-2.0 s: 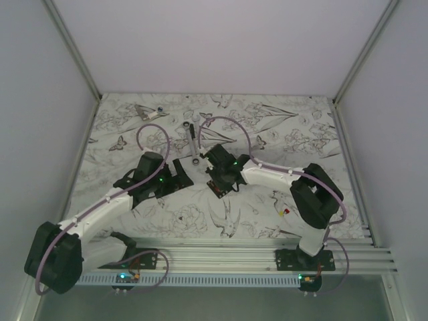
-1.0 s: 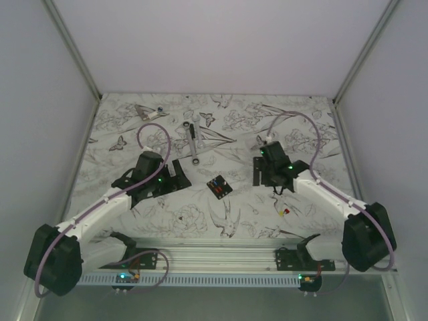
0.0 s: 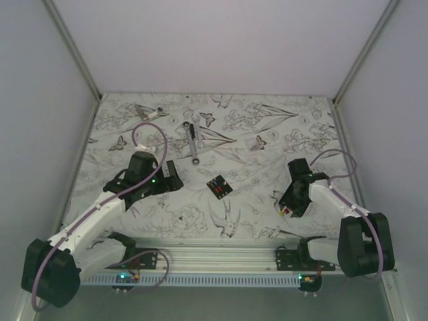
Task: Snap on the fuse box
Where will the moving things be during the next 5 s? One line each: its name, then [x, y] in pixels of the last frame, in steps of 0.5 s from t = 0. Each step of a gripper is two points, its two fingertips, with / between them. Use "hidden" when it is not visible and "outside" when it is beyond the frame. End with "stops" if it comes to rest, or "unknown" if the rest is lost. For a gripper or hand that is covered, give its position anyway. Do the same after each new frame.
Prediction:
small red fuse: [286, 211] [286, 211] [268, 197] [257, 189] [257, 189] [257, 189] [257, 190] stops
robot's right gripper: [282, 209]/[291, 215] [283, 210]/[288, 213] [264, 193]/[270, 195] [255, 187]/[264, 187] [254, 188]/[263, 186] [253, 190]/[260, 187] [254, 189]/[258, 188] [250, 184]/[255, 183] [250, 189]/[261, 188] [253, 191]/[261, 192] [252, 191]/[259, 191]

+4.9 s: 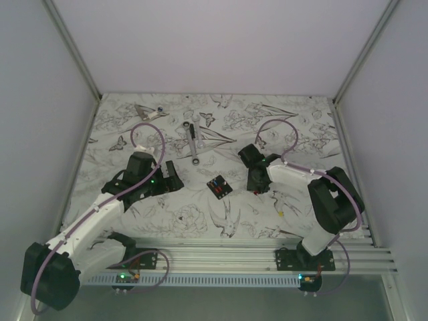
small red fuse: [256, 193] [256, 193] hidden hidden hidden hidden hidden hidden [217, 170] hidden hidden
robot's left gripper: [162, 189]/[182, 184] [162, 189]/[182, 184] [162, 188]/[182, 184] [162, 188]/[182, 184] [162, 188]/[182, 184] [162, 188]/[182, 184] [165, 186]/[185, 181] [188, 179]/[203, 179] [206, 175]/[215, 176] [214, 172]/[221, 173] [217, 172]/[218, 173]
robot's right gripper: [252, 191]/[259, 191] [253, 191]/[263, 188] [252, 194]/[259, 189] [253, 194]/[258, 189] [253, 193]/[257, 189] [253, 192]/[256, 190] [246, 185]/[250, 184] [228, 168]/[232, 169] [218, 166]/[222, 167] [215, 167]/[218, 168] [214, 168]/[217, 169]

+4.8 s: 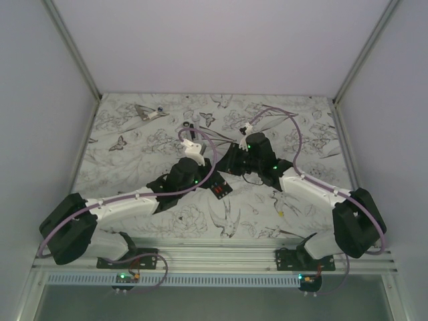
small red fuse: hidden hidden [208, 167] [212, 176] [215, 180] [216, 180] hidden hidden hidden hidden hidden
robot's left gripper: [216, 172]/[219, 173] [217, 172]/[218, 172] [211, 171]/[211, 171] [215, 181]/[215, 181] [217, 186]/[218, 186] [219, 186]/[219, 187] [214, 182]/[218, 189] [183, 179]/[200, 183] [169, 189]/[189, 185] stops
robot's right gripper: [214, 168]/[217, 168] [213, 167]/[218, 169] [217, 167]/[223, 162] [219, 177]/[220, 169] [218, 182]/[217, 176] [216, 182]/[216, 181] [217, 177]/[217, 177] [227, 172]/[227, 172] [222, 178]/[222, 178] [218, 180]/[218, 180] [218, 179]/[218, 179]

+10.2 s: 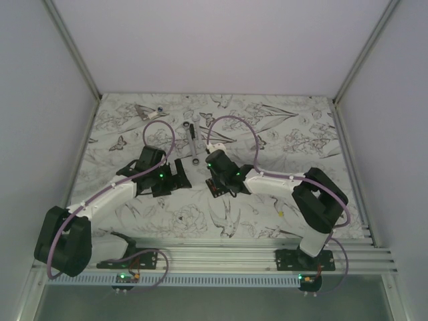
robot's left gripper: [171, 192]/[190, 185] [171, 194]/[191, 187] [171, 194]/[191, 187] [171, 194]/[191, 187] [173, 195]/[192, 187] [178, 190]/[198, 183] stops

